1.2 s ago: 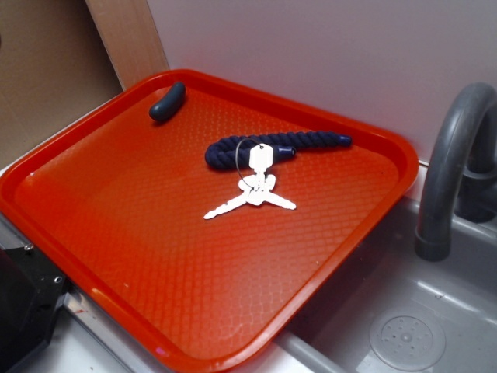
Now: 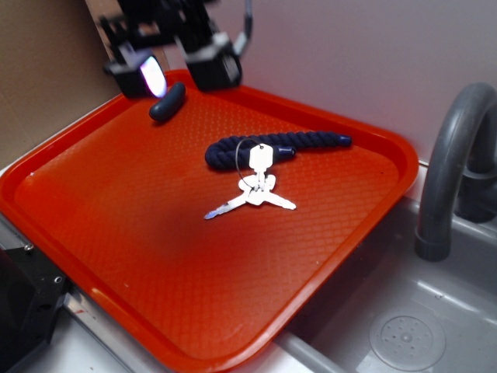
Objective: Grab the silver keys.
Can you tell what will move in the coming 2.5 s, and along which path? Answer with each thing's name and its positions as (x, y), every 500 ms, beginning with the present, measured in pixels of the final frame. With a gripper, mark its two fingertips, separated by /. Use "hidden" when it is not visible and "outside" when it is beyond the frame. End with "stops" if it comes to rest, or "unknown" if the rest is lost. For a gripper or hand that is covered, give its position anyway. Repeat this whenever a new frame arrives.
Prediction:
silver keys on a ring: (255, 183) (255, 183) (228, 161) (161, 106) (94, 51) (40, 6)
robot's right gripper: (160, 87)/(216, 79) (212, 145)/(260, 142) (267, 172)/(299, 176) (273, 165)/(286, 168) (137, 36)/(146, 40) outside

